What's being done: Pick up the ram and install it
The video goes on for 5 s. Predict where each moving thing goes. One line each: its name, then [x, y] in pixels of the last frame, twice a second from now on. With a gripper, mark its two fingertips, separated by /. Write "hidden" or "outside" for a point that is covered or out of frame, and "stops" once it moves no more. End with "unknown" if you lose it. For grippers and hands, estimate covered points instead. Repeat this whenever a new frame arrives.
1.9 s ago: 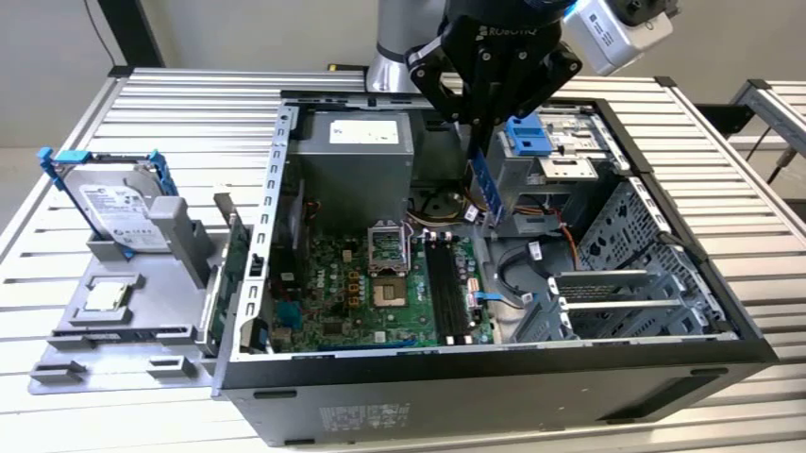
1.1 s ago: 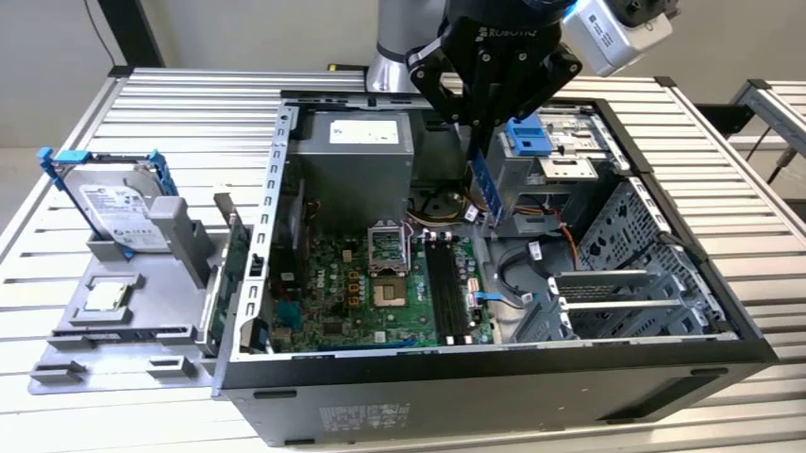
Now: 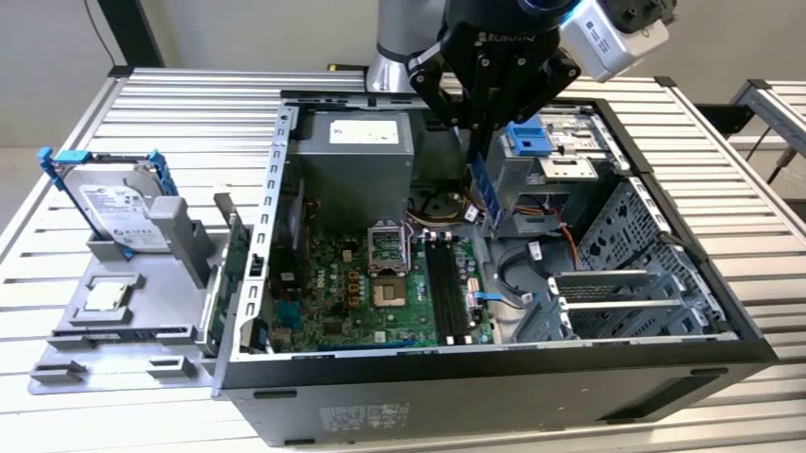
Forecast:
RAM stick: [481, 181] [481, 183] [481, 184] [481, 185] [481, 187] [481, 188] [480, 190] [479, 192] [479, 194] stops
gripper: [474, 155]/[474, 155] [473, 157]/[473, 157] [473, 158]/[473, 158] [473, 160]/[473, 160] [473, 161]/[473, 161] [473, 162]/[473, 162] [472, 163]/[472, 163] [472, 165]/[472, 165] [471, 168]/[471, 168] stops

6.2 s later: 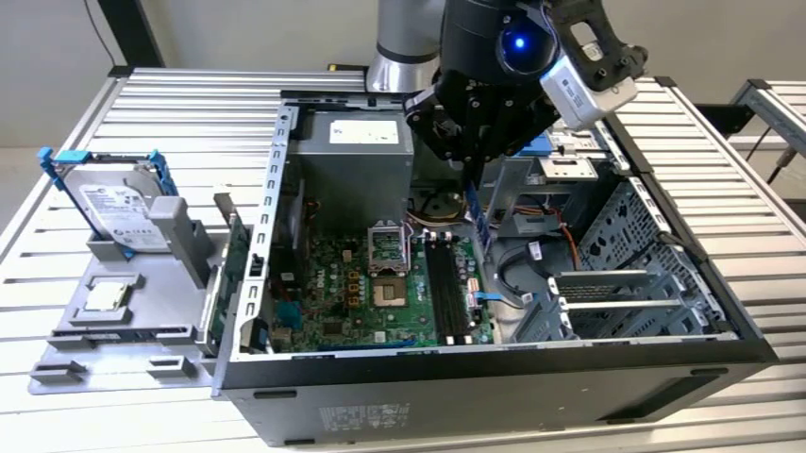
RAM stick: [476, 210] [475, 217] [474, 224] [473, 231] [472, 237] [472, 243] [473, 250] [475, 256] [479, 262] [481, 267] [482, 272]
gripper: [467, 183]/[467, 183] [467, 190]/[467, 190] [467, 197]/[467, 197] [466, 204]/[466, 204] [466, 210]/[466, 210] [465, 217]/[465, 217] [465, 223]/[465, 223] [470, 228]/[470, 228] [475, 234]/[475, 234] [477, 239]/[477, 239] [478, 243]/[478, 243]

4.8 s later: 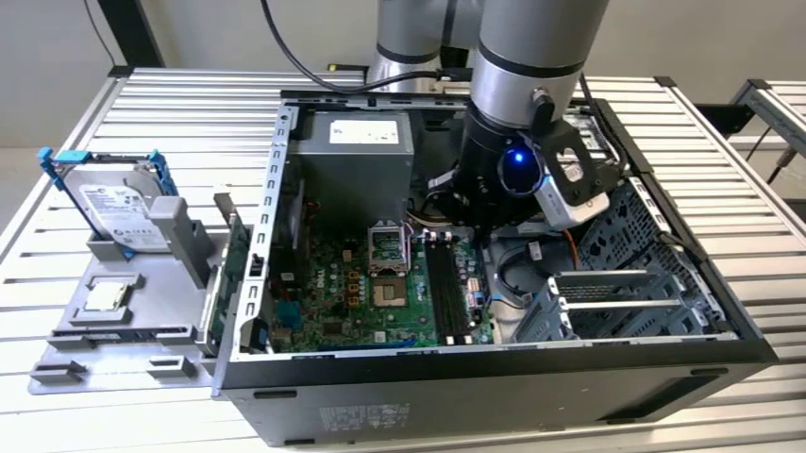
RAM stick: [482, 271] [481, 274] [477, 277] [475, 279] [470, 282] [466, 284] [464, 285] stops
gripper: [478, 241]/[478, 241] [477, 246]/[477, 246] [474, 251]/[474, 251] [472, 254]/[472, 254] [470, 256]/[470, 256] [462, 261]/[462, 261] stops

